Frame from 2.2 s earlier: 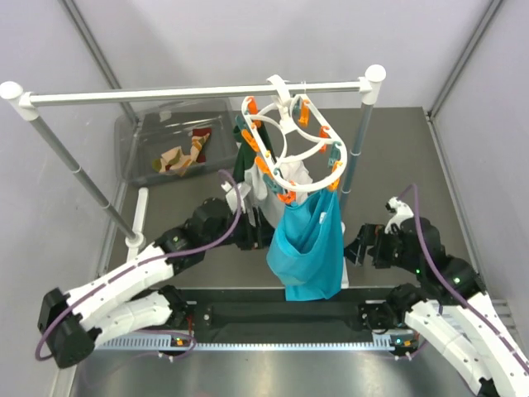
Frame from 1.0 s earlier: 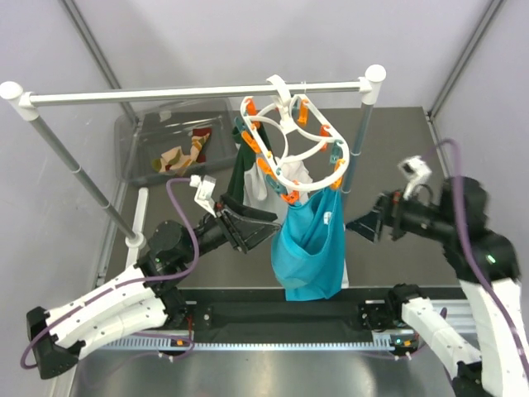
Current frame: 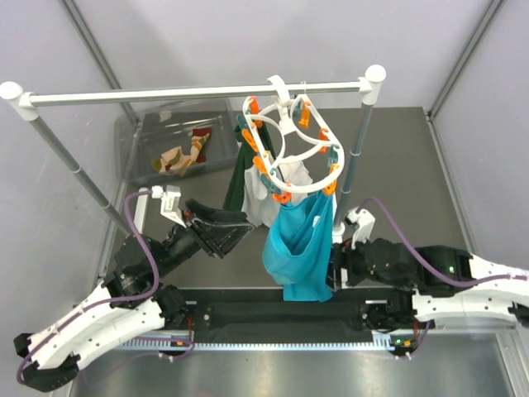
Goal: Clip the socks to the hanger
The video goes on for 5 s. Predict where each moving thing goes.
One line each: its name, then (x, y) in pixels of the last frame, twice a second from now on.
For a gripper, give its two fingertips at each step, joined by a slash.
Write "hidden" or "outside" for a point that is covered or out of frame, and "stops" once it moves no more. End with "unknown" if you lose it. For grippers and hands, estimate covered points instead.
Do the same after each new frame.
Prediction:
white oval clip hanger: (293, 139) (279, 141) (276, 137) (274, 132) (274, 136) (275, 139) (274, 138) (271, 133) (269, 126) (270, 125) (273, 129)
teal garment: (300, 247) (270, 250) (261, 245) (252, 241) (252, 243) (254, 245) (252, 244) (240, 237) (234, 227) (231, 222) (232, 220)
white and dark green garment: (265, 179) (269, 175) (277, 175) (285, 175) (288, 174) (287, 173) (285, 173) (288, 174) (292, 175) stops
robot's left gripper: (247, 214)/(254, 224) (229, 222)/(234, 235) (237, 229)/(240, 231) (218, 208)/(218, 208) (186, 195)/(199, 192) (195, 212)/(194, 221) (218, 220)/(219, 227) (192, 224)/(193, 226) (222, 237)/(232, 235) (215, 230)/(229, 223) (207, 219)/(223, 211)
robot's right gripper: (314, 271)/(332, 261) (267, 275)/(287, 259) (237, 268)/(253, 254) (270, 265)/(287, 249) (268, 216)/(289, 195) (261, 214)/(279, 195) (241, 244)/(257, 226) (209, 216)/(210, 215) (199, 200)/(207, 195) (214, 227)/(232, 214) (244, 268)/(263, 247)

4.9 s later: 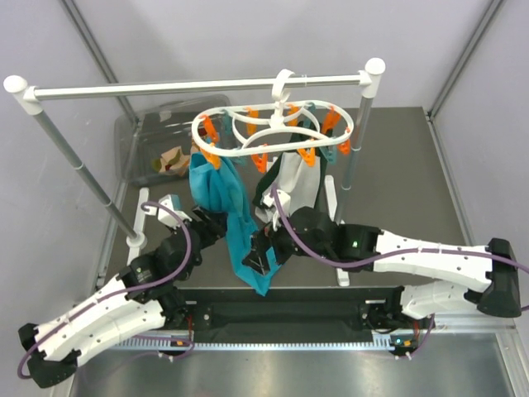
robot's left gripper: (209, 221)/(225, 213) (204, 218)/(214, 214) (212, 225)/(214, 230) (252, 203)/(253, 211) (253, 190)/(256, 200) (249, 177)/(252, 189) (246, 167)/(249, 178) (254, 169)/(255, 173) (253, 169)/(253, 169) (251, 170)/(251, 170) (248, 171)/(248, 171)
robot's right gripper: (243, 261)/(263, 241) (261, 284)/(272, 259) (266, 230)/(275, 215) (266, 205)/(278, 192) (258, 206)/(275, 190) (256, 205)/(273, 189) (251, 205)/(268, 188) (242, 192)/(260, 176) (235, 176)/(256, 166) (227, 174)/(250, 164) (222, 171)/(245, 159)

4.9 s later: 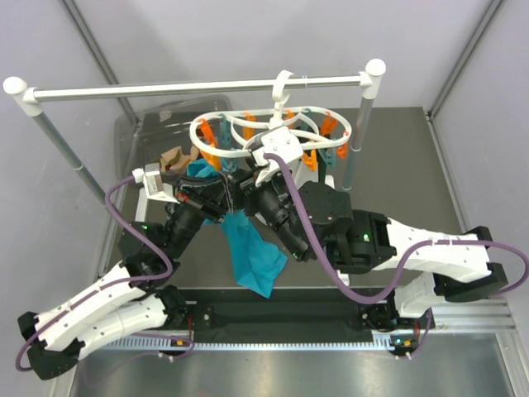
white oval clip hanger: (271, 131) (271, 130) (273, 128) (277, 126) (280, 127) stops
white and dark green garment: (291, 182) (291, 182) (291, 180) (292, 176) (294, 172) (296, 170) stops
robot's left gripper: (248, 171)/(248, 171) (248, 171)/(248, 171) (236, 186)/(236, 186) (213, 217)/(213, 217) (194, 215)/(194, 215) (185, 191)/(190, 188) (174, 156)/(187, 146) (173, 156)/(186, 148) (172, 155)/(184, 149) (172, 153)/(172, 153) (166, 124)/(166, 124)
robot's right gripper: (222, 169)/(245, 158) (227, 158)/(238, 152) (235, 154)/(236, 153) (248, 160)/(249, 159) (252, 168)/(254, 168) (247, 171)/(249, 171) (245, 175)/(246, 174) (251, 176)/(253, 176) stops

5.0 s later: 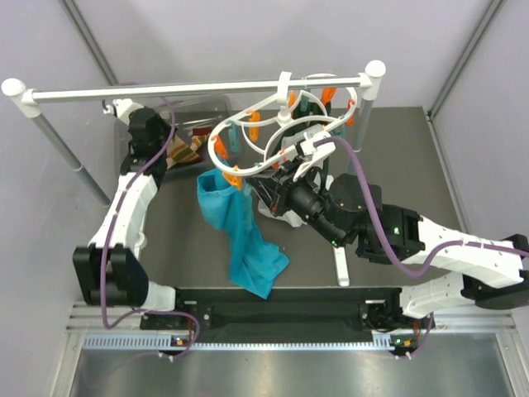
white oval clip hanger: (283, 126) (282, 127) (282, 127) (283, 125) (285, 122) (285, 122) (285, 119) stops
robot's left gripper: (166, 122)/(166, 122) (174, 142)/(174, 142) (185, 146)/(185, 146) (162, 108)/(162, 108) (149, 119)/(162, 110) (192, 131)/(205, 125) (195, 142)/(207, 137) (201, 135)/(201, 135) (196, 142)/(206, 138) (196, 138)/(196, 138) (190, 142)/(190, 142)

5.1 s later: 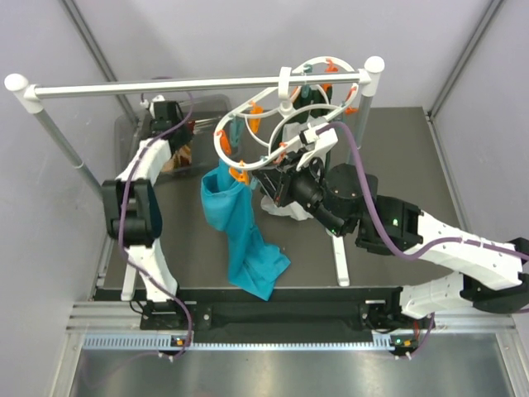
white oval clip hanger: (287, 115) (287, 114) (287, 114) (286, 114) (285, 115) (282, 118) (278, 122) (277, 121) (275, 118) (283, 119) (294, 122)
tan and maroon striped sock: (182, 147) (191, 163) (200, 198) (210, 225) (215, 226) (213, 218) (213, 212) (213, 211) (214, 210) (243, 218) (302, 226)
tan and olive sock: (178, 162) (192, 158) (199, 161) stops
teal garment: (243, 230) (243, 230) (244, 229) (245, 229) (246, 227) (246, 226) (246, 224) (246, 224) (246, 224) (249, 229) (257, 240)
white and dark green garment: (298, 158) (298, 157) (298, 157) (298, 158) (299, 160) (299, 163) (299, 166) (299, 166) (298, 164) (295, 160) (285, 155)
robot's left gripper: (187, 138)/(187, 138) (178, 136)/(178, 136) (199, 182)/(199, 182) (214, 212)/(214, 212) (214, 213)/(214, 213) (213, 205)/(213, 205) (213, 199)/(213, 199) (213, 197)/(213, 197) (213, 197)/(213, 197) (212, 192)/(223, 208) (221, 203)/(226, 213)
robot's right gripper: (258, 168)/(259, 167) (259, 167)/(260, 166) (254, 169)/(256, 169) (252, 167)/(254, 167) (248, 167)/(249, 167) (239, 167)/(240, 167) (230, 168)/(231, 168) (227, 168)/(229, 168) (224, 170)/(231, 169) (230, 179)/(249, 176) (263, 189)/(289, 178)

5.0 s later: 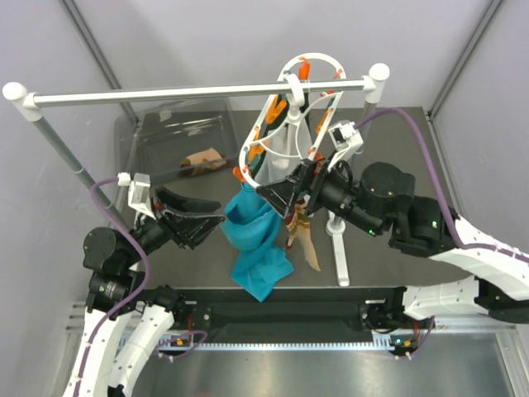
white oval clip hanger: (292, 122) (316, 123) (322, 129) (319, 124) (320, 117) (325, 113) (325, 119) (334, 113) (339, 114) (335, 118) (332, 119)
tan and maroon striped sock: (302, 227) (303, 219) (325, 228) (314, 222) (309, 216) (308, 214) (317, 221) (318, 216) (324, 218) (318, 220) (318, 223)
teal garment: (257, 240) (260, 239) (272, 241) (270, 238) stops
white and dark green garment: (283, 155) (301, 154) (307, 154) (306, 152) (305, 148) (311, 145) (312, 149) (317, 142) stops
robot's left gripper: (221, 202)/(226, 212) (231, 198)/(236, 202) (237, 202)/(235, 208) (243, 183)/(246, 187) (249, 210)/(251, 215) (293, 250)/(296, 257) (310, 231)/(323, 240) (291, 201)/(305, 206) (290, 199)/(308, 206) (309, 210)/(327, 231) (312, 204)/(312, 204)
robot's right gripper: (259, 187)/(286, 177) (273, 193)/(301, 180) (293, 194)/(316, 178) (279, 188)/(304, 176) (271, 179)/(300, 171) (272, 175)/(303, 169) (283, 184)/(309, 176) (291, 184)/(322, 174) (297, 184)/(328, 174) (289, 184)/(316, 175) (285, 186)/(311, 178)

